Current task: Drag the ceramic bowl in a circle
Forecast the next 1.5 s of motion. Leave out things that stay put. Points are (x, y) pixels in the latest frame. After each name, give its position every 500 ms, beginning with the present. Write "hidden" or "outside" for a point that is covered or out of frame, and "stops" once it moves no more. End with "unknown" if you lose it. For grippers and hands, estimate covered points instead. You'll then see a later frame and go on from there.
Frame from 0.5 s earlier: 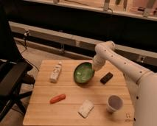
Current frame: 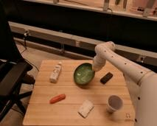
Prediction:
green ceramic bowl: (84, 74) (83, 75) (82, 75) (82, 76)

